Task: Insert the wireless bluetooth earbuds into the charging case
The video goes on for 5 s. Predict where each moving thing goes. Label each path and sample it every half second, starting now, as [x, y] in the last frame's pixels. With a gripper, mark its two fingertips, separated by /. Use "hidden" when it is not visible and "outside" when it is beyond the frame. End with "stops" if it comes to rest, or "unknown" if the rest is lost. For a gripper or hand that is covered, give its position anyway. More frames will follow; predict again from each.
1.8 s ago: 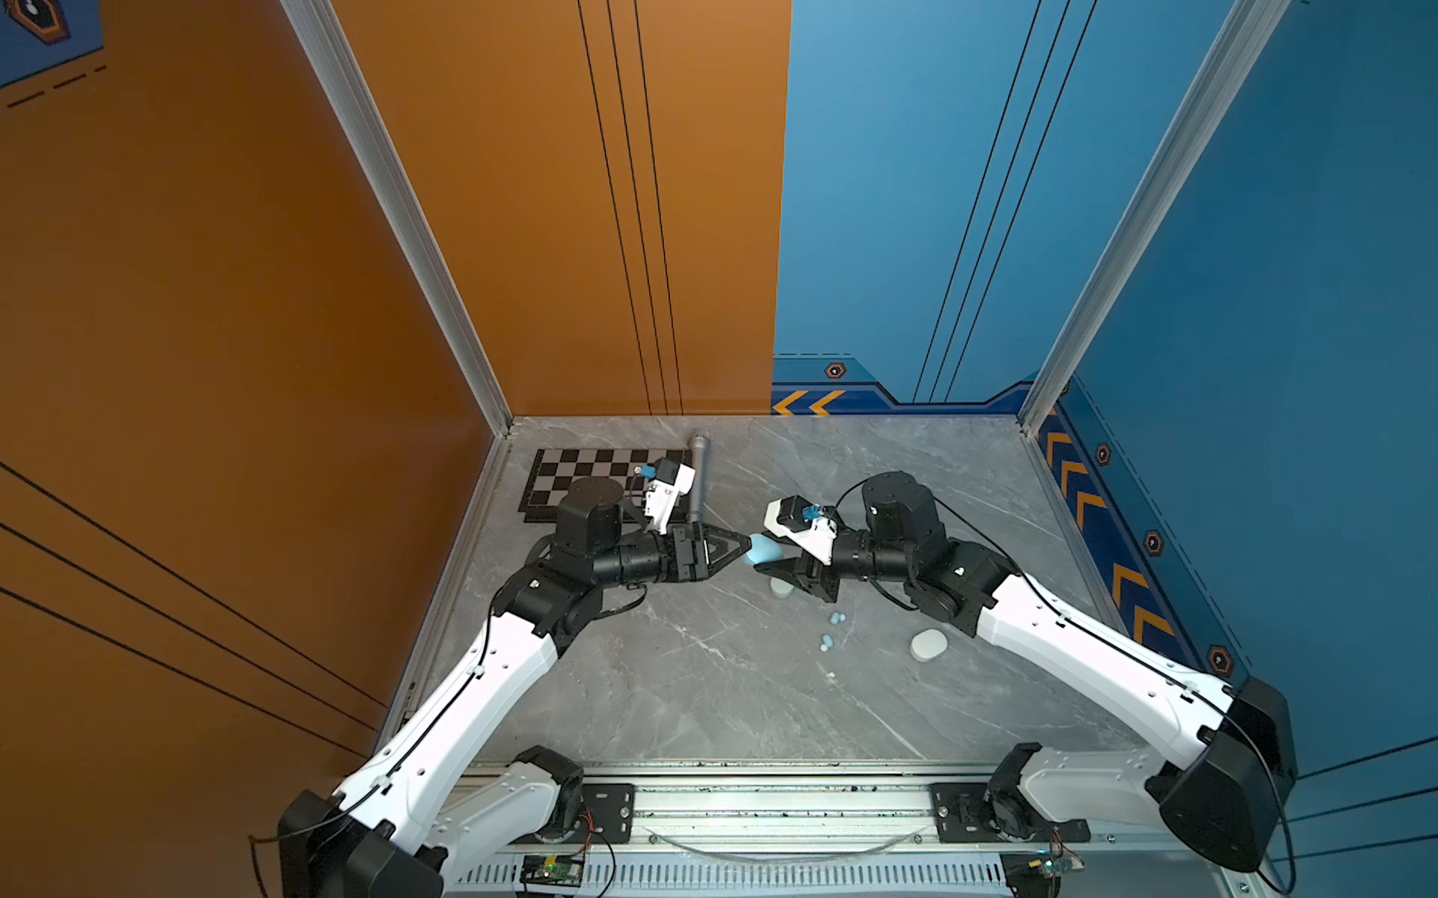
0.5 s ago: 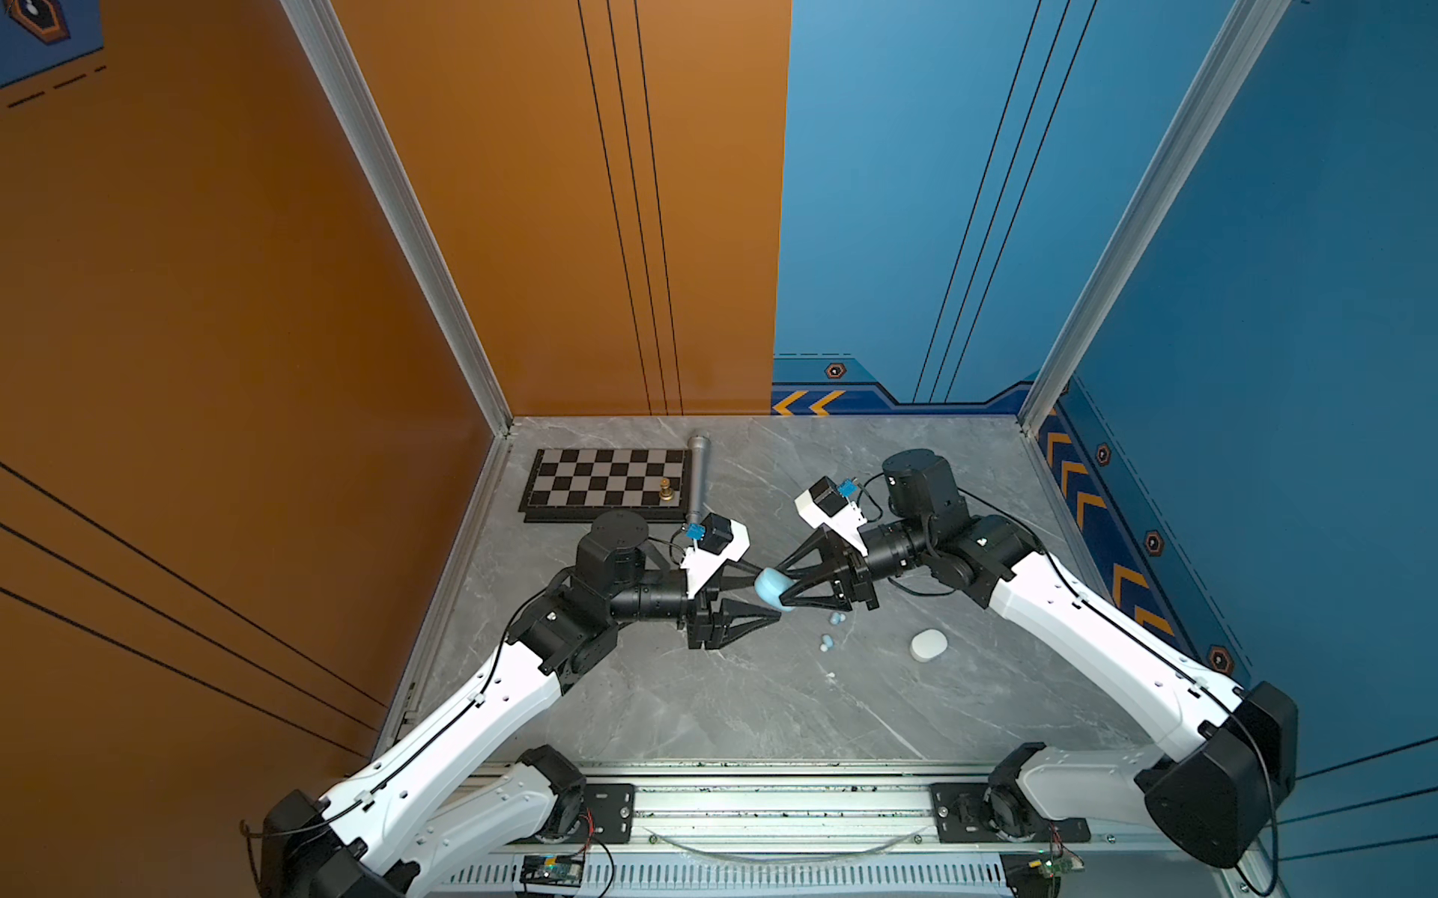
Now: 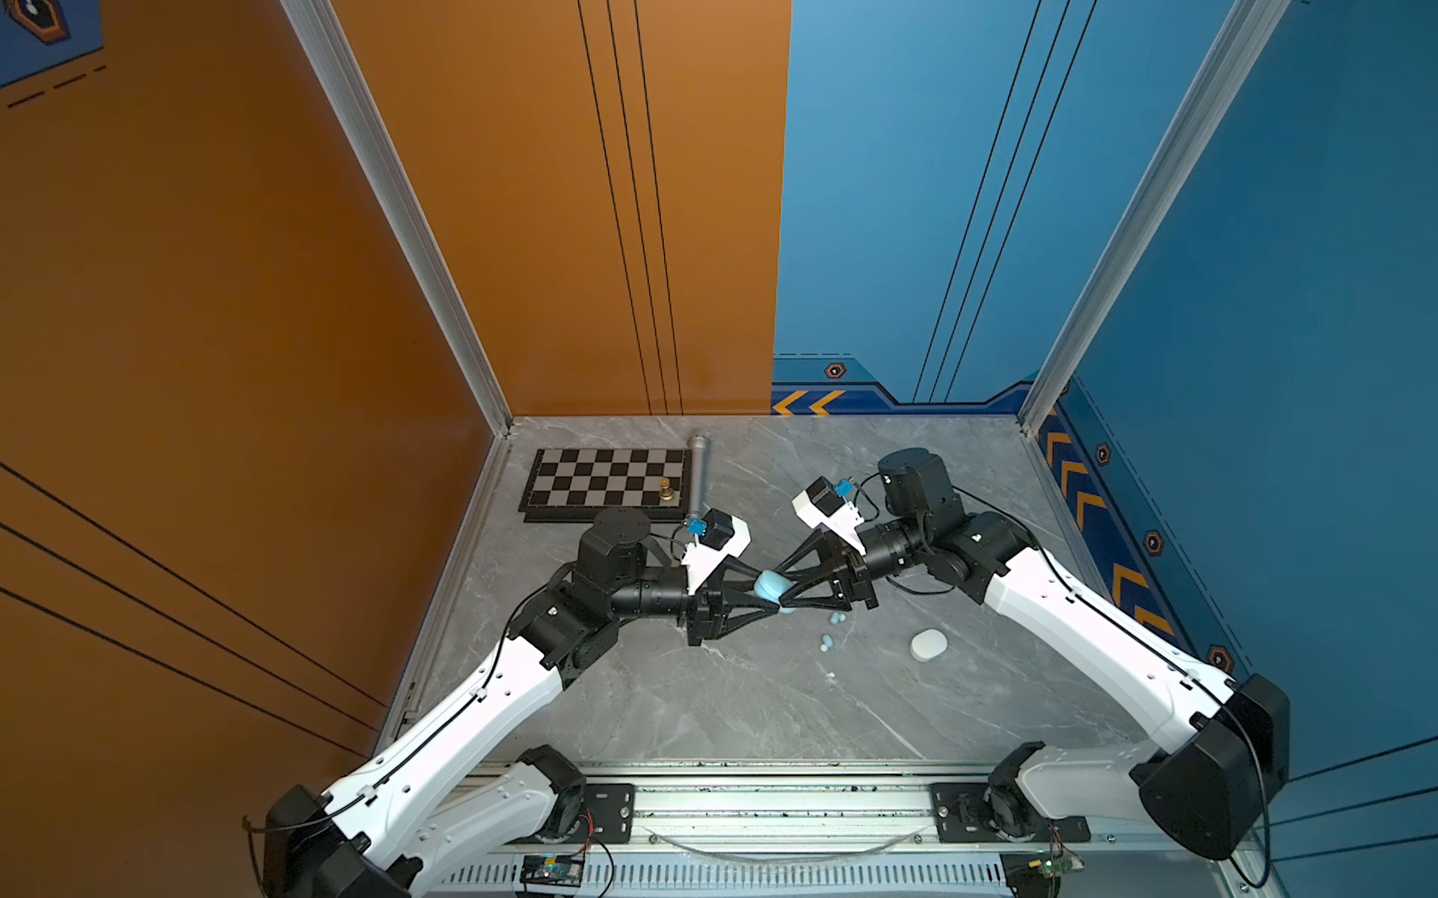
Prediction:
light blue charging case: [773, 588] [773, 588] [775, 588] [779, 577] [782, 572] [783, 577] [784, 581] [780, 583] [767, 584] [746, 576] [735, 576]
robot's left gripper: [772, 584]/[778, 608] [772, 586]/[778, 609] [770, 581]/[777, 605] [772, 578]/[779, 603] [773, 568]/[781, 592] [764, 546]/[784, 595] [756, 520]/[776, 563] [780, 560]/[783, 567] [769, 554]/[771, 560] [733, 552]/[736, 556] [726, 554]/[729, 558]
robot's right gripper: [779, 599]/[774, 580] [775, 599]/[771, 570] [781, 581]/[782, 544] [789, 568]/[795, 537] [794, 557]/[794, 553] [802, 550]/[803, 546] [797, 564]/[798, 560] [793, 568]/[794, 564] [810, 558]/[818, 538] [859, 556]/[874, 550] [835, 620]/[850, 619]

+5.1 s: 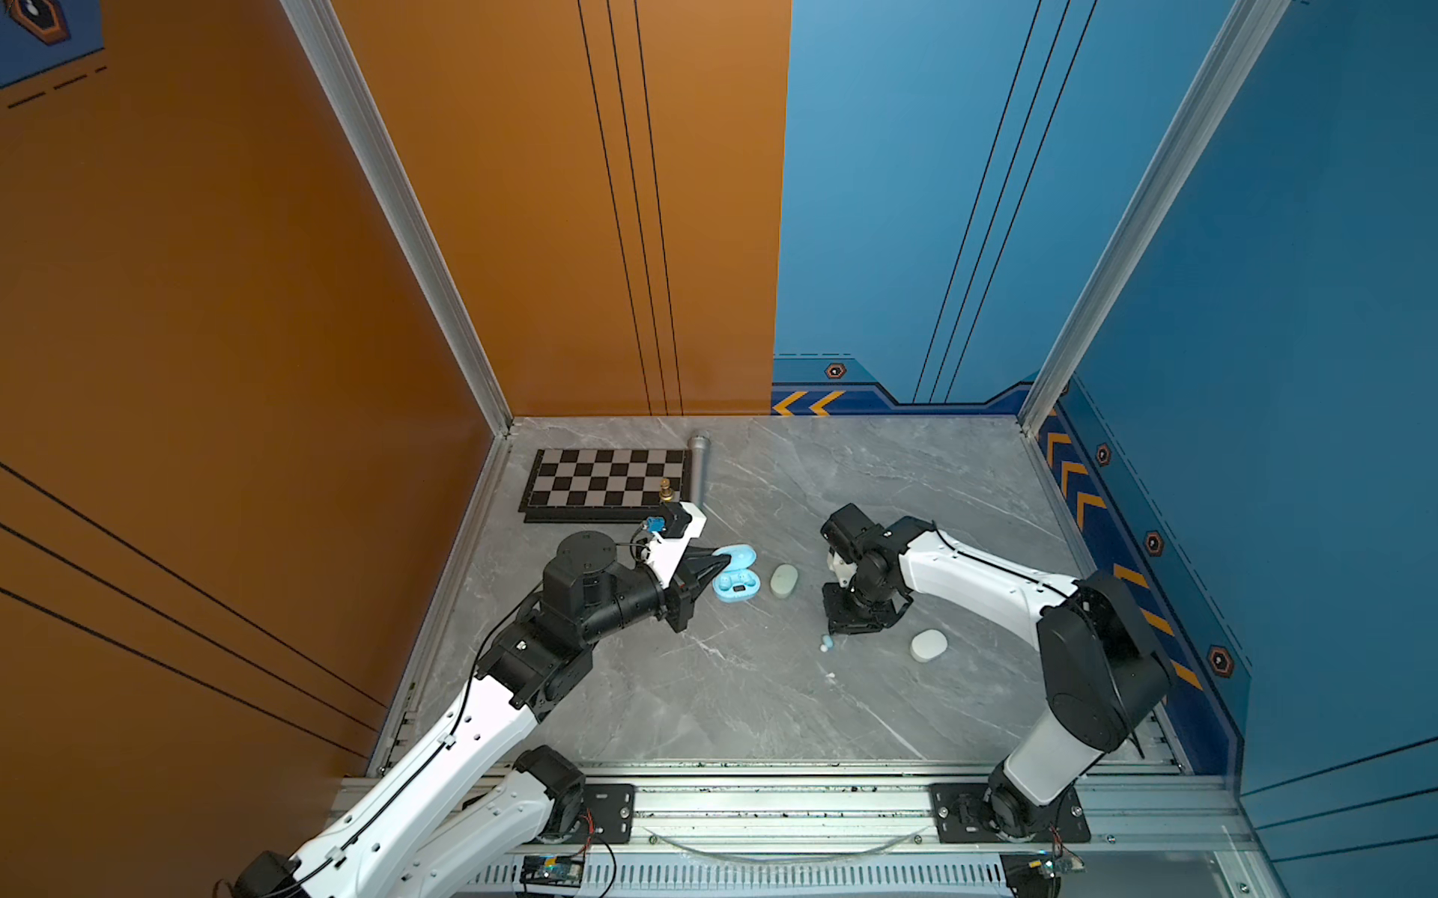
light blue charging case: [735, 577] [735, 572] [735, 572] [760, 584] [775, 563] stops
light blue earbud: [827, 642] [825, 644] [818, 642] [819, 562] [806, 570] [795, 572] [791, 566] stops
robot's left gripper: [724, 553]/[728, 557] [722, 550]/[725, 554] [724, 552]/[728, 555] [750, 565]/[753, 568] [768, 542]/[771, 546] stops
robot's right gripper: [831, 631]/[846, 631] [816, 641]/[830, 641] [816, 637]/[822, 637] [822, 552]/[828, 553] [806, 562]/[811, 562] [795, 566]/[802, 567] [791, 559]/[798, 560] [790, 560]/[798, 560] stops

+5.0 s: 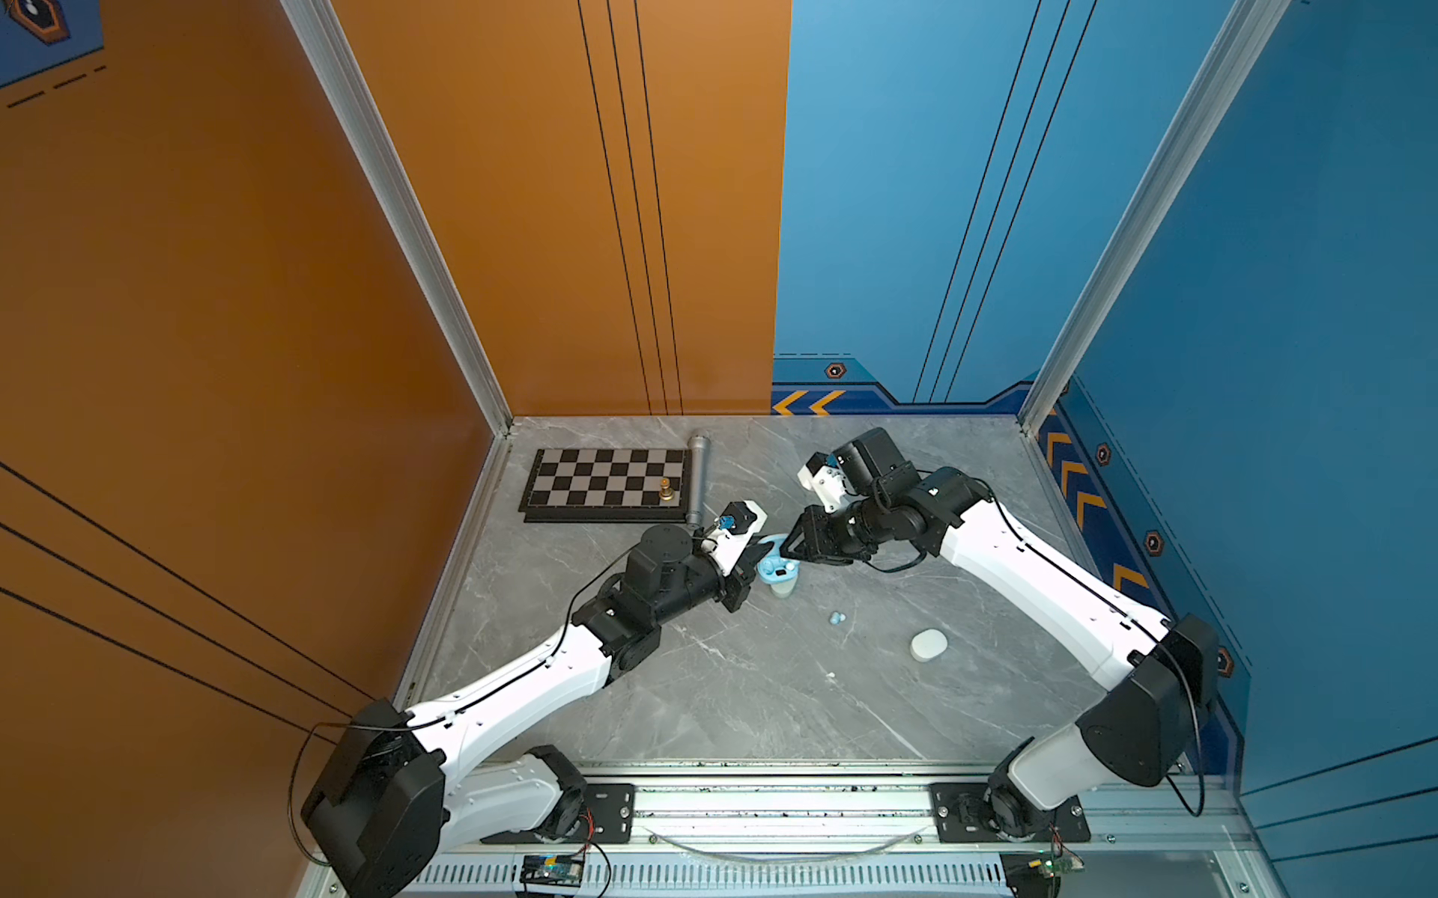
light blue charging case: [777, 563] [777, 562] [777, 558] [775, 557] [777, 557] [781, 557] [786, 553] [765, 584] [751, 590] stops
light blue earbud: [784, 563] [782, 563] [782, 563] [782, 563] [783, 563] [787, 563] [793, 559] [772, 590] [760, 597] stops
robot's left gripper: [768, 540]/[771, 544] [768, 540]/[771, 544] [767, 537]/[770, 540] [766, 535]/[769, 538] [770, 534]/[773, 537] [774, 535]/[777, 538] [778, 530]/[780, 534] [758, 560]/[761, 563] [740, 571]/[744, 575] stops
robot's right gripper: [782, 552]/[794, 554] [778, 554]/[791, 555] [778, 557]/[787, 557] [781, 556]/[788, 555] [777, 556]/[792, 552] [796, 532]/[811, 529] [815, 528]/[831, 526] [833, 577]/[849, 573] [837, 612]/[848, 591] stops

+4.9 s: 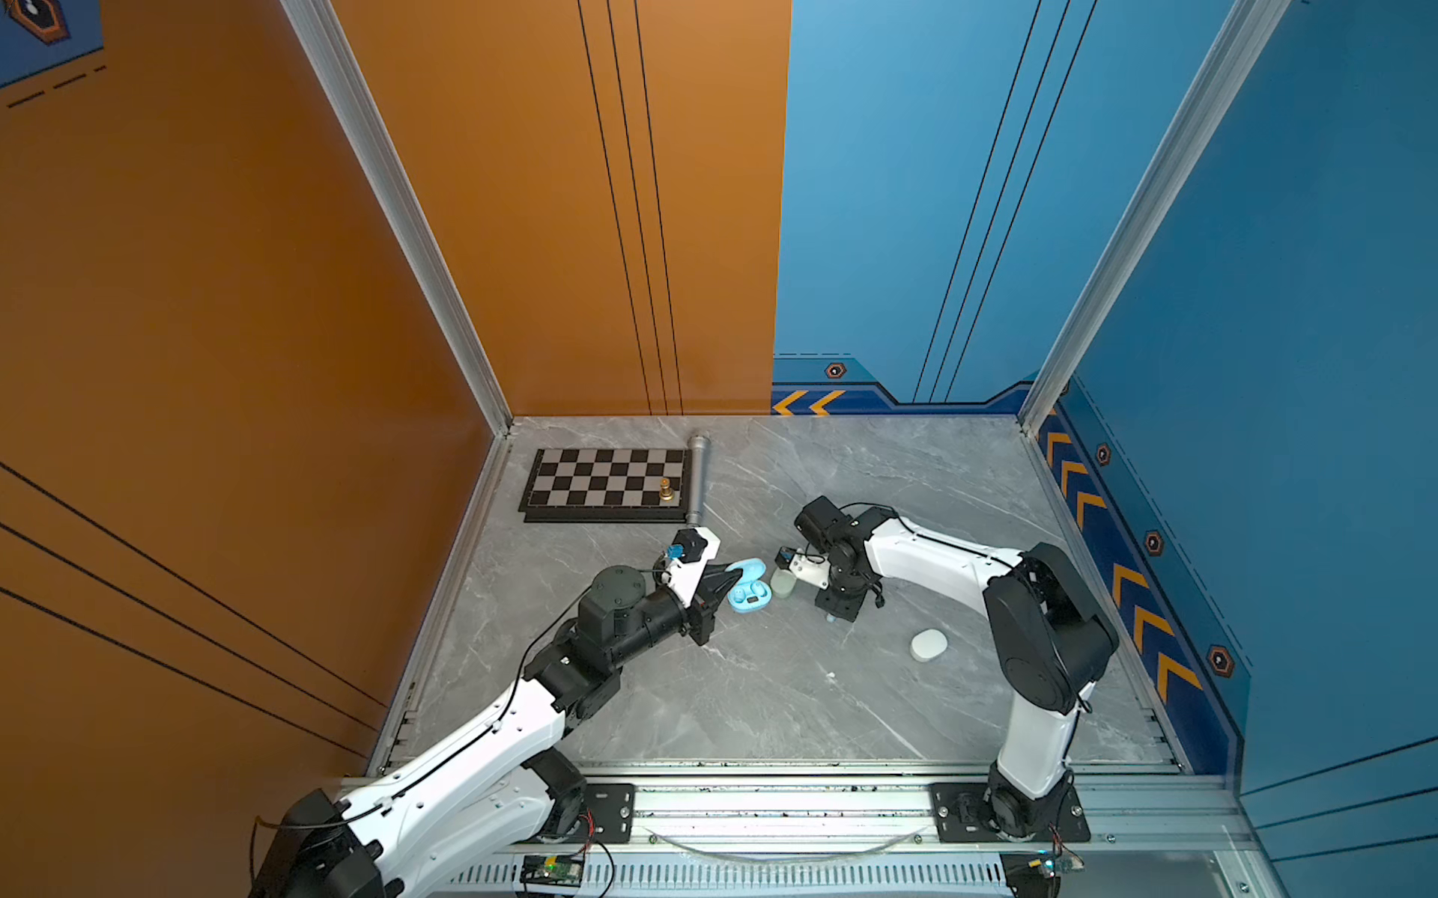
robot's right gripper: [834, 614]/[844, 592] [835, 632]/[844, 612] [825, 619]/[837, 602] [823, 590]/[839, 578] [825, 558]/[844, 566] [815, 571]/[826, 587] [821, 584]/[829, 598] stops

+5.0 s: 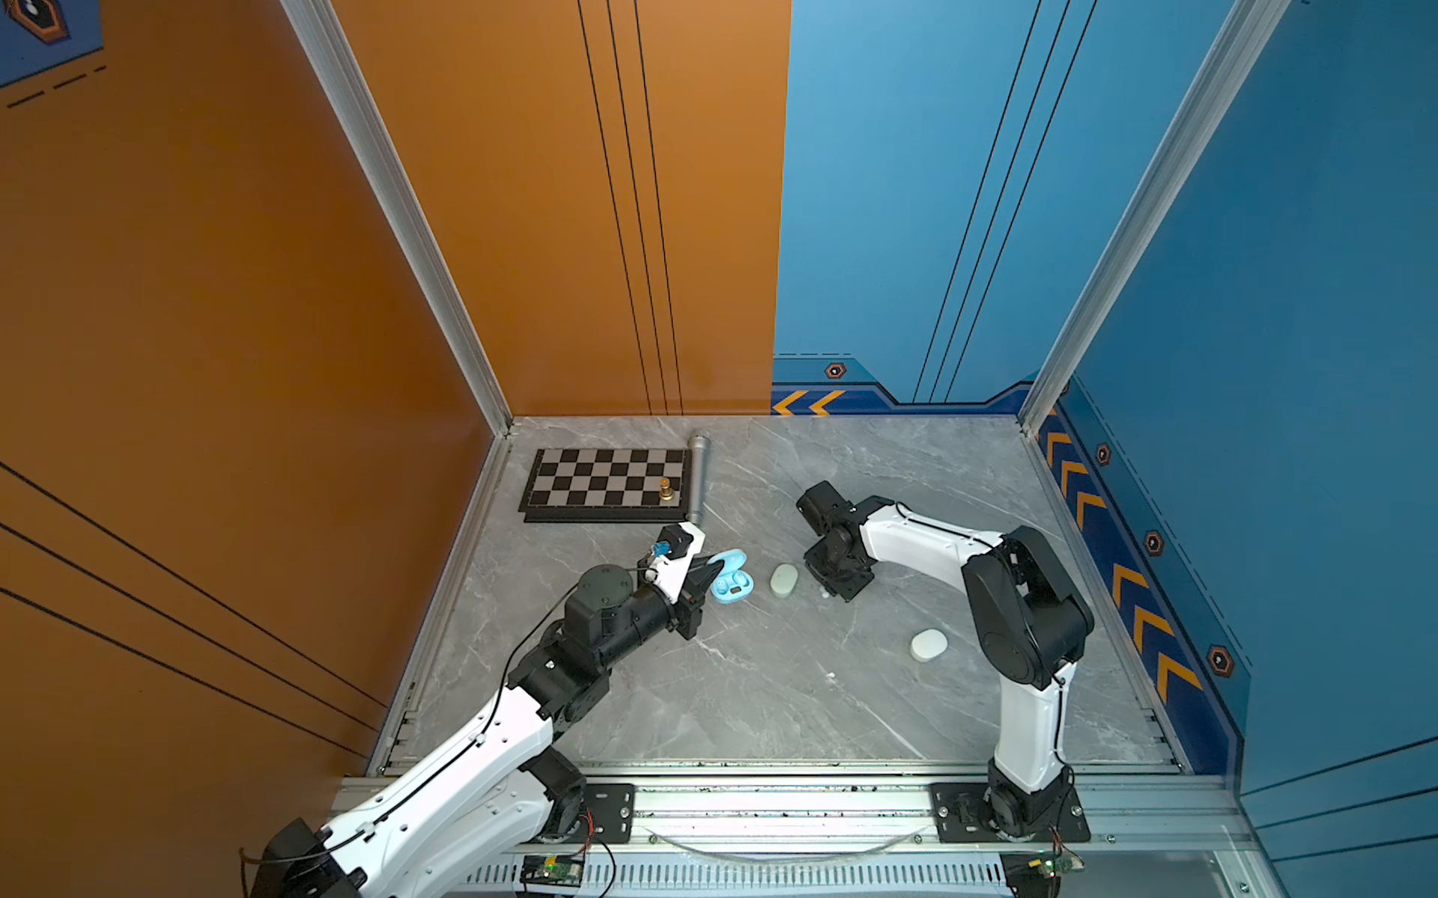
light blue charging case: [733, 579] [750, 563] [768, 539] [770, 529] [772, 529] [773, 530] [782, 536] [834, 602] [863, 656] stops
light blue earbud: [741, 586] [759, 570] [777, 546] hidden [782, 537] hidden [791, 543] [843, 608] [870, 662] [870, 660] hidden
light blue earbud: [827, 593] [829, 530] [800, 532] [774, 532] [765, 532] [764, 534] [773, 545] [825, 608] [854, 662] [854, 660] hidden
robot's left gripper: [718, 560]/[722, 563] [737, 546]/[741, 548] [755, 520]/[759, 522] [760, 509]/[764, 511] [762, 510]/[766, 512] [762, 512]/[766, 514] [762, 510]/[765, 513] [823, 572]/[825, 576] [862, 632]/[864, 636] [861, 623]/[867, 635] [777, 533]/[816, 569]
robot's right gripper: [827, 582]/[831, 587] [824, 518]/[829, 521] [795, 521]/[797, 522] [768, 531]/[770, 532] [763, 523]/[766, 524] [759, 528]/[763, 528] [774, 501]/[784, 502] [898, 475]/[917, 486] [933, 544]/[953, 560] [932, 545]/[953, 561] [890, 586]/[918, 591]

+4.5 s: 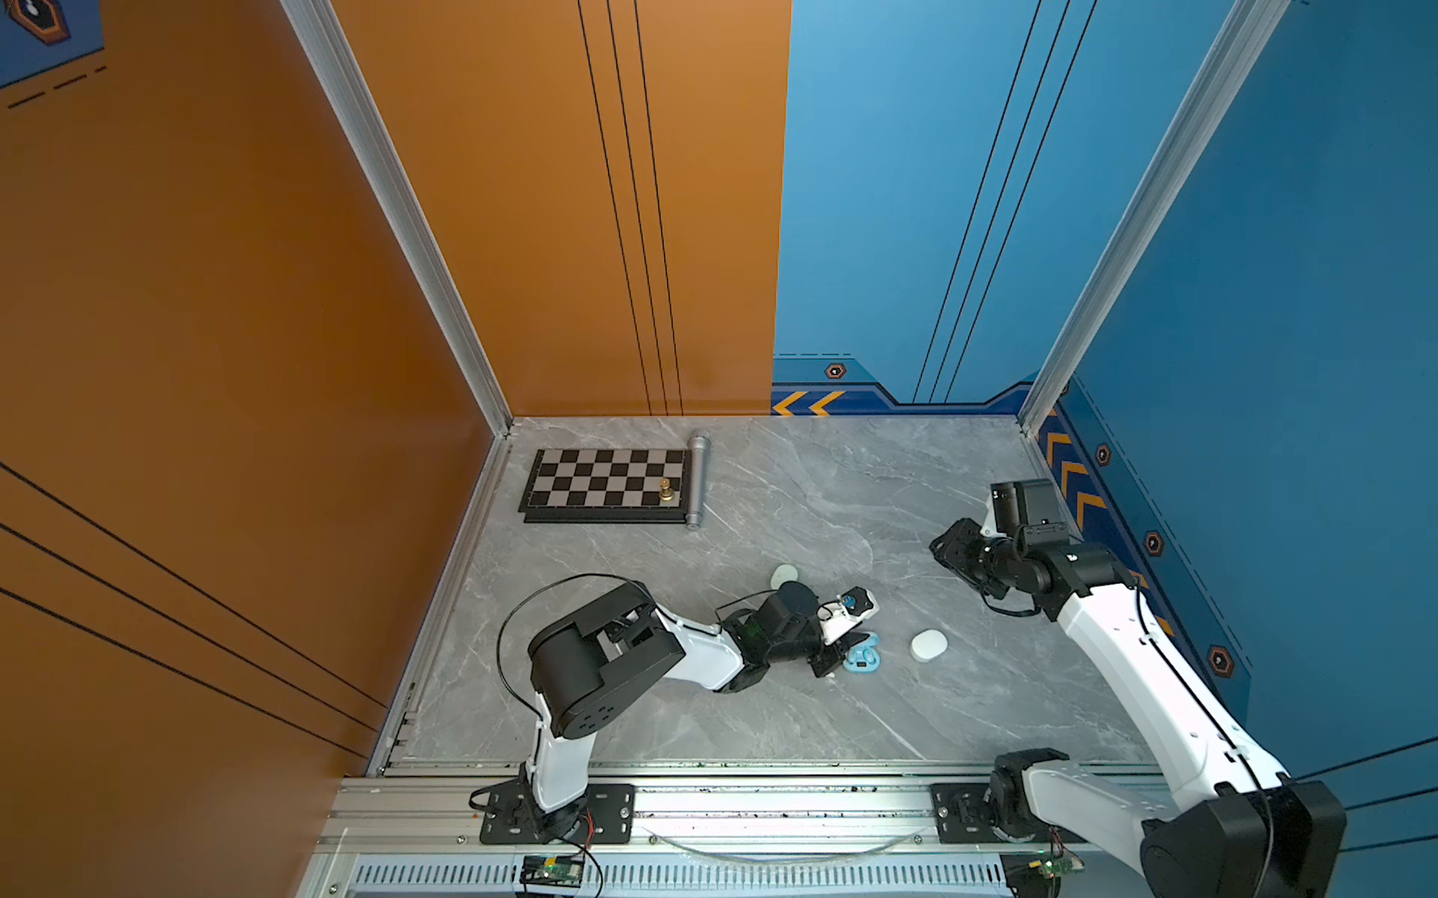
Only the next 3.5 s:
robot's left gripper: [861, 623]/[867, 635] [777, 533]/[816, 569] [683, 566]/[736, 593] [656, 571]/[713, 584] [530, 556]/[586, 536] [546, 556]/[600, 547] [562, 543]/[616, 539] [562, 541]/[616, 538]
robot's right gripper: [932, 545]/[953, 561] [890, 586]/[918, 590] [857, 621]/[883, 614] [865, 632]/[892, 625] [945, 544]/[985, 546] [945, 556]/[986, 558] [926, 534]/[978, 536] [927, 534]/[980, 537]

